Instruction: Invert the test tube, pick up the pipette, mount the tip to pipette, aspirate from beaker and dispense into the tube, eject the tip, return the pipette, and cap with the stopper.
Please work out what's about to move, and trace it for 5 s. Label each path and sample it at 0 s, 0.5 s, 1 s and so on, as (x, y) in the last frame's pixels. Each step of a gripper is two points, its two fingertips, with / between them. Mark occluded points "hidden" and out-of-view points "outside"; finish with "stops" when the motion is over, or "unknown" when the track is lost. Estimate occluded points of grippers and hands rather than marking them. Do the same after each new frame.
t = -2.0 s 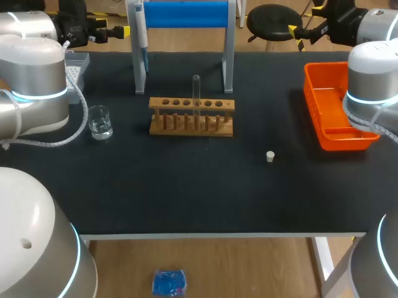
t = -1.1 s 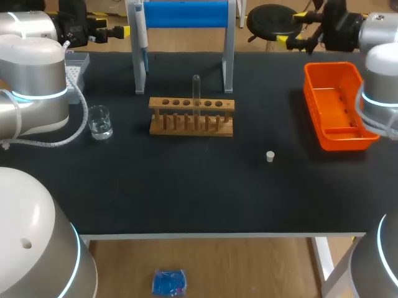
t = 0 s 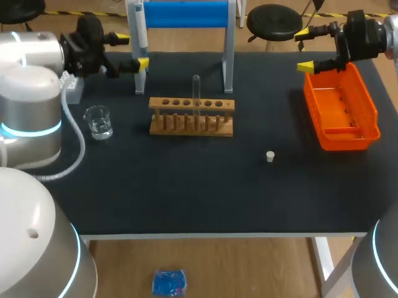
robot's left gripper: (131, 42)/(147, 61) (137, 72)/(152, 91) (145, 77)/(159, 98) stops
robot's right gripper: (295, 66)/(292, 40) (295, 65)/(292, 40) (295, 65)/(292, 40) (275, 75)/(267, 49) (231, 78)/(222, 56) (217, 99)/(210, 77) (204, 108)/(200, 86) (205, 103)/(201, 81) (200, 102)/(195, 81) (195, 101)/(189, 80) (189, 96)/(187, 87)

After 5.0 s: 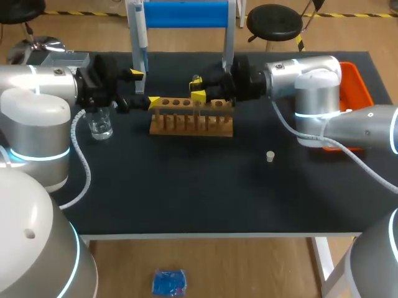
clear glass test tube: (197, 101) (197, 101) (197, 93) (198, 87) (199, 78) (203, 74) (204, 75) (205, 91) (205, 98) (207, 96) (209, 95)
robot's right gripper: (189, 96)/(187, 87) (189, 92)/(188, 88) (190, 83)/(189, 78) (191, 75)/(189, 70) (191, 66)/(190, 61) (195, 60)/(194, 55) (195, 60)/(194, 55) (199, 74)/(198, 73) (199, 73)/(199, 75) (201, 67)/(200, 73) (198, 73)/(198, 79)

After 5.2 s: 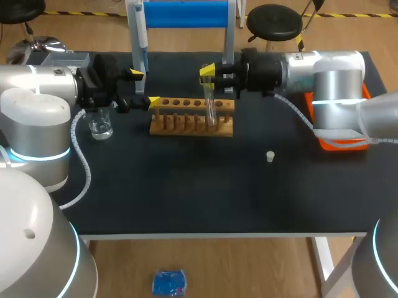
robot's left gripper: (145, 77)/(158, 98) (146, 73)/(159, 95) (143, 50)/(156, 82) (143, 47)/(155, 83) (156, 60)/(161, 95) (178, 78)/(174, 102) (192, 89)/(188, 113) (206, 90)/(203, 114) (219, 91)/(216, 117) (217, 94)/(214, 113) (216, 102)/(215, 108)

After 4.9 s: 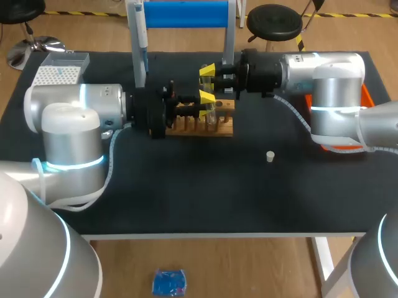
robot's right gripper: (197, 74)/(197, 80) (198, 74)/(198, 80) (198, 71)/(198, 85) (199, 64)/(198, 90) (232, 68)/(231, 81) (234, 75)/(238, 73) (227, 97)/(231, 86) (227, 100)/(227, 83) (227, 109)/(228, 90) stops

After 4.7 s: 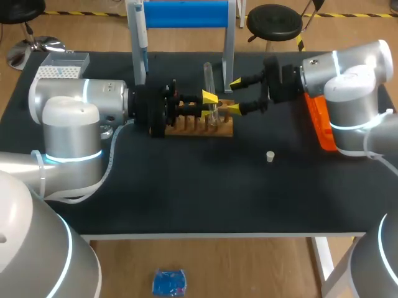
clear glass test tube: (211, 94) (207, 85) (209, 74) (206, 69) (202, 70) stops
robot's left gripper: (218, 103)/(217, 109) (215, 92)/(214, 98) (221, 68)/(220, 76) (221, 66)/(220, 75) (213, 58)/(213, 65) (209, 50)/(211, 55) (208, 53)/(210, 58) (208, 51)/(210, 56) (207, 51)/(208, 56) stops

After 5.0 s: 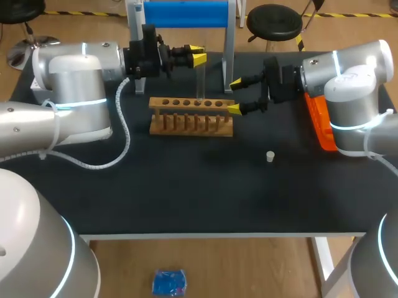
clear glass test tube: (201, 69) (200, 73) (198, 76) (197, 77) (197, 77) (196, 76) (196, 77) (195, 80) (195, 83) (196, 85) (196, 87)
robot's left gripper: (205, 51)/(206, 55) (204, 54)/(205, 58) (202, 57)/(203, 61) (200, 59)/(201, 63) (199, 59)/(200, 63) (198, 58)/(200, 62) (198, 60)/(199, 64) (198, 63)/(199, 67) (197, 68)/(199, 72) (199, 71)/(201, 75) (199, 75)/(201, 79)

